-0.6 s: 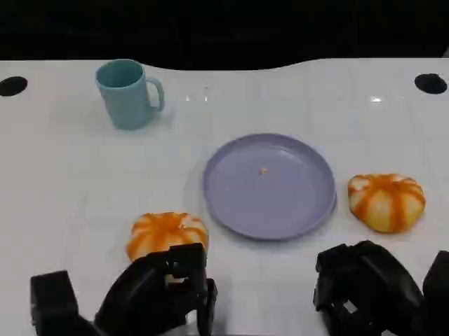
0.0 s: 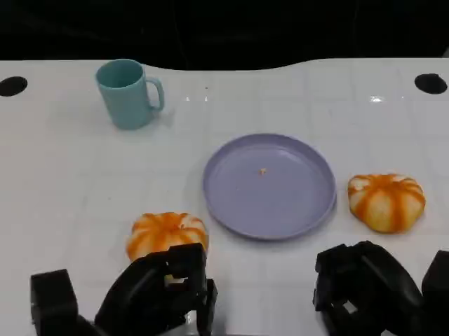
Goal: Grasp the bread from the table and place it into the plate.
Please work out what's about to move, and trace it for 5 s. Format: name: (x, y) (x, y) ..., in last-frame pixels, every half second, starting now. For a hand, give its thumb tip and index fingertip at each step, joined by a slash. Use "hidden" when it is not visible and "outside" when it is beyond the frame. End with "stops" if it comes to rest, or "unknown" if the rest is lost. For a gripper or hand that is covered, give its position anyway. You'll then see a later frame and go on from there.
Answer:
orange-striped bread bun: (168, 246) (168, 246) (168, 246) (168, 246) (168, 246) (168, 246) (168, 246) (168, 246) (168, 242) (168, 232) (167, 220)
left robot hand: (205, 334)/(212, 287) (207, 317)/(219, 278) (209, 298)/(224, 261) (205, 275)/(222, 215) (191, 273)/(210, 199) (179, 275)/(201, 189) (175, 283)/(202, 198) (169, 276)/(197, 202) (170, 266)/(190, 209) (179, 258)/(191, 210) (187, 248)/(192, 208)
right robot hand: (330, 334)/(318, 307) (329, 334)/(317, 306) (327, 334)/(314, 306) (321, 334)/(309, 307) stops

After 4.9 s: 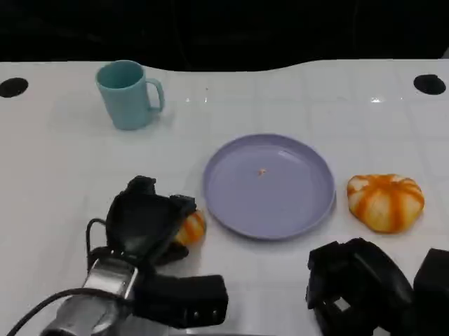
orange-striped bread bun: (168, 224) (164, 205) (160, 186) (181, 173) (219, 165) (251, 162) (259, 179) (272, 197) (275, 200) stops
left robot hand: (187, 252)/(192, 211) (184, 232)/(191, 193) (180, 212)/(189, 175) (200, 199)/(212, 163) (236, 192)/(252, 154) (262, 189)/(285, 148) (252, 205)/(291, 155) (256, 209)/(297, 143) (263, 221)/(288, 140) (245, 236)/(265, 182) (215, 283)/(229, 250)

